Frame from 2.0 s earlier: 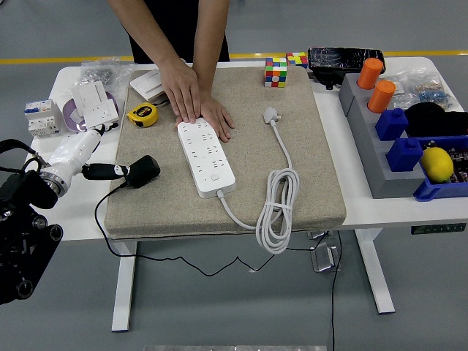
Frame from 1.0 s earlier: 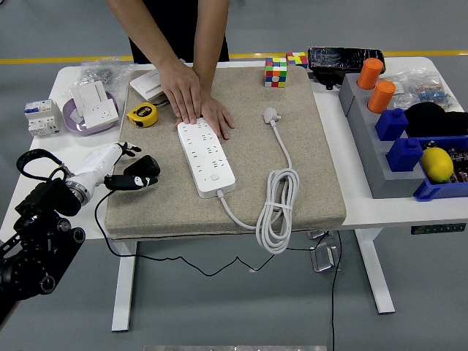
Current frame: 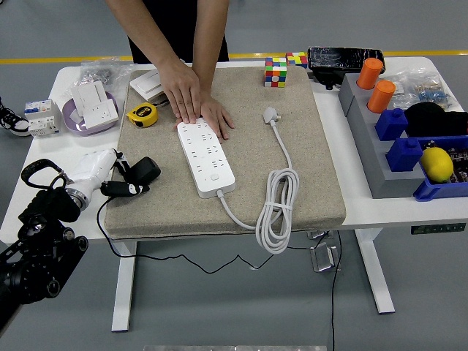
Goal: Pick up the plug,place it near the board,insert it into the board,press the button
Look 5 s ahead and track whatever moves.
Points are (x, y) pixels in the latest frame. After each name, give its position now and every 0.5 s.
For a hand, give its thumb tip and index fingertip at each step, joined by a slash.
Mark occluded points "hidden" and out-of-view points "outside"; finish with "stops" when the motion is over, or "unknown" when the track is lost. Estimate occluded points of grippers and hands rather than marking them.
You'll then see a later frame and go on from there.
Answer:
black power adapter plug: (143, 173) (142, 165) (154, 151) (181, 144) (192, 146) (186, 151) (184, 151) (184, 152) (184, 155) stops
white and black robot hand: (149, 188)/(129, 172) (149, 179)/(129, 164) (161, 167)/(142, 149) (185, 160)/(169, 138) (194, 161)/(181, 138) (188, 166)/(175, 144) (186, 167)/(173, 145) (186, 168)/(173, 146) (186, 171)/(173, 148) stops

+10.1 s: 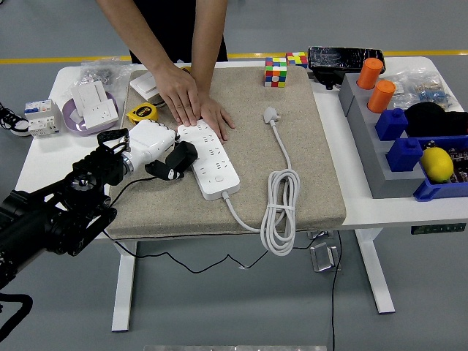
white and black robot hand: (184, 175)/(176, 147) (184, 181)/(178, 146) (160, 137)/(152, 114) (137, 104)/(124, 100) (153, 136)/(141, 126) (176, 158)/(161, 142) (191, 163)/(177, 147) (201, 165)/(187, 150) (201, 165)/(187, 149) (200, 166)/(186, 150) (210, 172)/(194, 152)

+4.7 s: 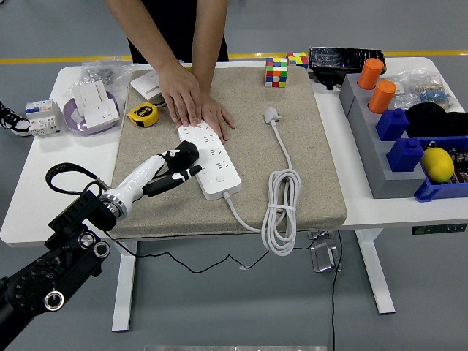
white and black robot hand: (201, 167)/(187, 151) (215, 176)/(198, 152) (225, 180)/(210, 153) (228, 181)/(217, 153) (232, 164)/(219, 135) (204, 170)/(194, 139) (190, 185)/(193, 158) (199, 198)/(212, 174) (208, 202)/(221, 178) stops

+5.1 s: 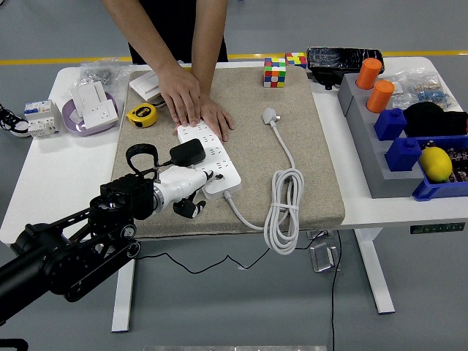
white and black robot hand: (205, 203)/(222, 176) (197, 196)/(214, 171) (210, 175)/(224, 153) (209, 177)/(208, 135) (203, 185)/(196, 132) (191, 195)/(196, 156) (194, 199)/(209, 177) (200, 200)/(216, 177) stops

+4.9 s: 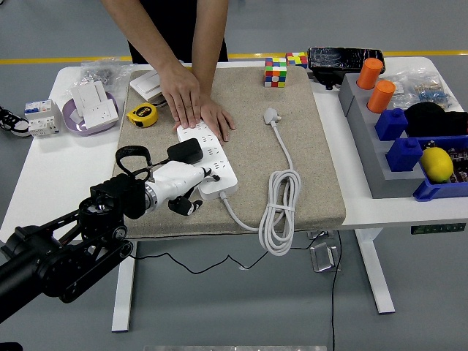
white and black robot hand: (202, 201)/(219, 179) (199, 202)/(216, 178) (197, 183)/(211, 158) (187, 161)/(200, 135) (171, 88)/(156, 64) (137, 66)/(134, 61) (183, 116)/(166, 83) (192, 153)/(179, 113) (190, 162)/(177, 124) (195, 166)/(182, 135) (209, 154)/(195, 128)

